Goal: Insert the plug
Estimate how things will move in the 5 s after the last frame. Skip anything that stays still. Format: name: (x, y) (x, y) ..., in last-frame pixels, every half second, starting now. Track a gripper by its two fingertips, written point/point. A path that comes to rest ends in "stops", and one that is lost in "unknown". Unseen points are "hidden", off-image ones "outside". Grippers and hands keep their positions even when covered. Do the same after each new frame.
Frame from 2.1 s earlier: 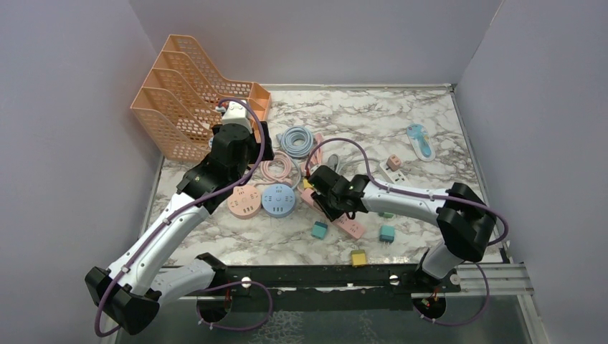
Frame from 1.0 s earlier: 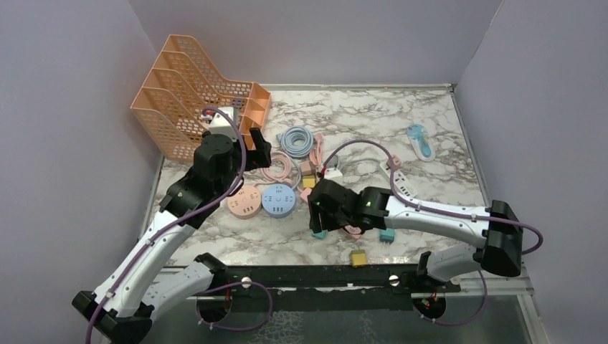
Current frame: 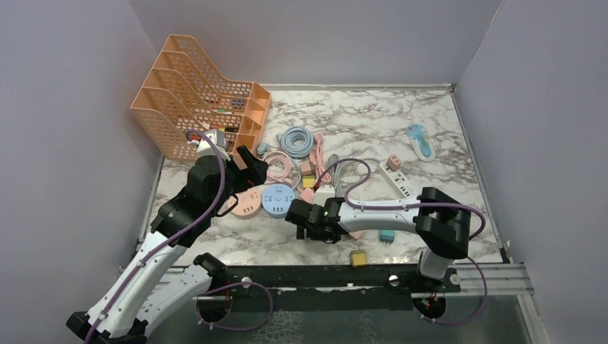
teal plug adapter: hidden hidden hidden (293, 179) (280, 162) (276, 159) hidden hidden (268, 199) stops
robot's left gripper: (241, 171)/(266, 163) (239, 171)/(265, 164) (242, 178)/(268, 172) (261, 172)/(282, 171) (276, 164)/(289, 164) (280, 165)/(285, 165) (271, 174)/(277, 174) (266, 194)/(272, 195) stops
robot's right gripper: (304, 233)/(327, 234) (306, 228)/(325, 231) (302, 214)/(314, 216) (289, 170)/(297, 179) (279, 157)/(283, 169) (276, 156)/(282, 171) (308, 160)/(321, 174) (323, 166)/(337, 177) (325, 169)/(340, 178) stops

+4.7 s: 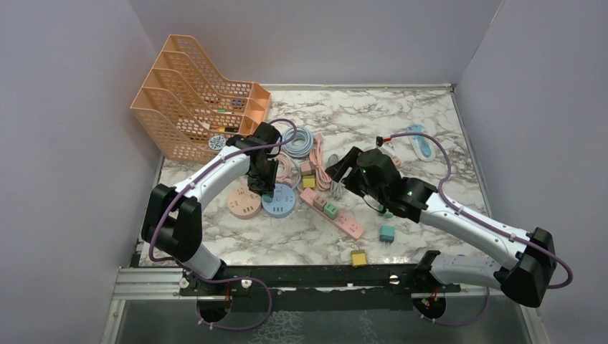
yellow plug adapter: (358, 258) (358, 258) (358, 258) (358, 258) (358, 258) (358, 258) (358, 258) (358, 258) (352, 254) (327, 213) (302, 171)
robot's left gripper: (265, 195)/(271, 195) (266, 196)/(272, 196) (267, 197)/(273, 197) (267, 197)/(273, 197) (267, 200)/(273, 200) (268, 198)/(274, 198) (264, 170)/(281, 170) (265, 173)/(284, 174) (258, 164)/(284, 167) (265, 161)/(288, 165) (270, 152)/(290, 160)
robot's right gripper: (328, 170)/(343, 179) (329, 170)/(344, 179) (329, 170)/(344, 179) (331, 169)/(345, 178) (338, 178)/(354, 184) (353, 201)/(374, 205) (363, 240)/(384, 242) (351, 255)/(372, 254) (348, 252)/(360, 252) (312, 213)/(322, 215) (301, 158)/(308, 167)

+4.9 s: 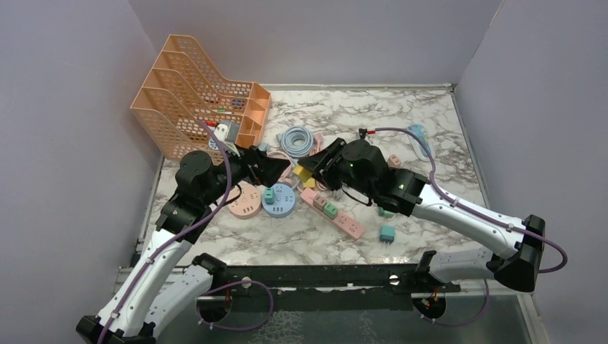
yellow plug adapter: (303, 173) (296, 161) (290, 151) (287, 147) (280, 156) (276, 178) (285, 190) (287, 195) stops
robot's left gripper: (268, 153)/(289, 160) (281, 152)/(295, 158) (288, 150)/(298, 155) (289, 150)/(295, 153) (279, 158)/(286, 158) (270, 184)/(277, 184) (284, 189)/(292, 189) (284, 193)/(291, 193) stops
robot's right gripper: (301, 162)/(308, 171) (299, 148)/(302, 159) (292, 144)/(294, 156) (290, 142)/(293, 156) (310, 148)/(321, 163) (335, 167)/(351, 177) (344, 166)/(363, 172) (350, 167)/(369, 172) stops

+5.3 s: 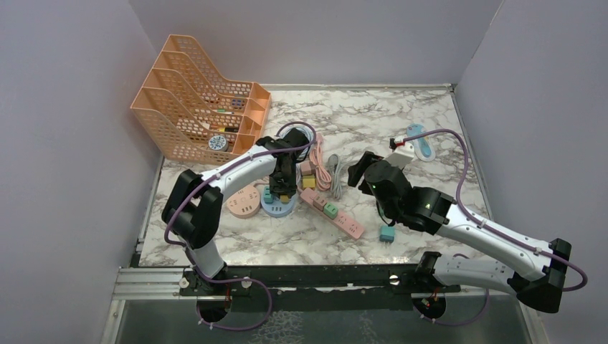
green plug adapter: hidden hidden (387, 209) (387, 209) (387, 209) (387, 209) (382, 205) (357, 182) (332, 197) hidden hidden
robot's left gripper: (281, 197)/(288, 196) (282, 200)/(289, 200) (282, 196)/(292, 196) (284, 166)/(299, 165) (268, 164)/(294, 168) (270, 169)/(294, 173) (277, 170)/(300, 174) (296, 182)/(315, 182) (320, 186)/(336, 181) (328, 198)/(335, 194) (328, 198)/(333, 196)
robot's right gripper: (351, 167)/(370, 173) (351, 168)/(371, 173) (357, 172)/(376, 178) (362, 188)/(383, 192) (375, 198)/(398, 205) (379, 208)/(399, 214) (378, 206)/(392, 210) (355, 186)/(366, 185) (332, 201)/(340, 195) (329, 200)/(337, 195) (326, 202)/(341, 192)

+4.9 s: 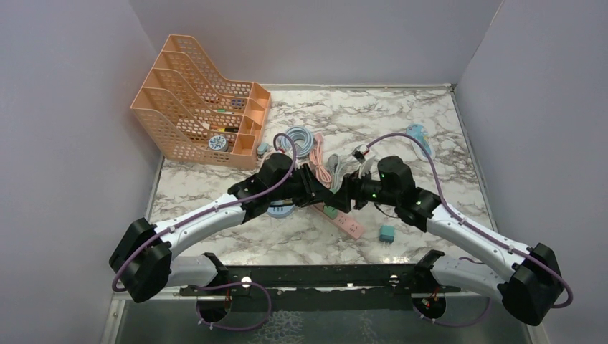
green plug adapter: hidden (334, 194) (341, 191) (340, 193) (335, 191) (339, 194) (350, 209) (346, 214) stops
robot's left gripper: (328, 198)/(333, 195) (328, 195)/(332, 194) (337, 192)/(340, 194) (336, 193)/(338, 197) (323, 181)/(334, 192) (297, 173)/(317, 180) (298, 183)/(318, 187) stops
robot's right gripper: (327, 200)/(338, 193) (341, 202)/(355, 192) (340, 199)/(346, 194) (336, 204)/(336, 199) (333, 199)/(335, 195) (339, 202)/(343, 197) (350, 216)/(356, 213) (347, 221)/(353, 218) (343, 222)/(349, 219) (344, 217)/(350, 214) (343, 222)/(350, 218)

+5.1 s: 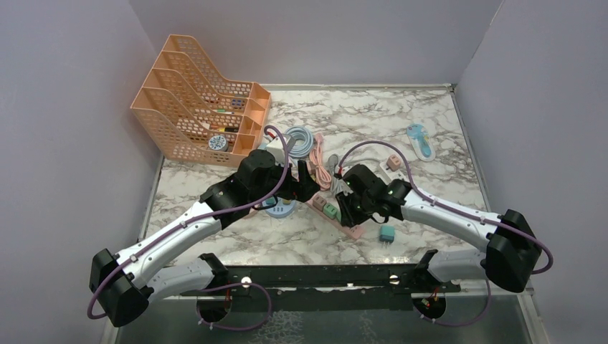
robot's left gripper: (299, 181)/(320, 187) (299, 181)/(320, 187) (298, 180)/(319, 186) (297, 179)/(318, 185) (291, 174)/(313, 181) (289, 175)/(311, 180) (287, 173)/(309, 179) (282, 167)/(306, 172) (276, 161)/(301, 166) (275, 168)/(300, 172) (279, 176)/(302, 180)
robot's right gripper: (343, 222)/(349, 219) (342, 222)/(348, 218) (342, 222)/(349, 217) (342, 223)/(348, 217) (330, 216)/(345, 205) (340, 221)/(349, 215) (342, 222)/(347, 217) (342, 225)/(347, 220) (333, 217)/(347, 207) (359, 196)/(379, 196) (380, 220)/(401, 228)

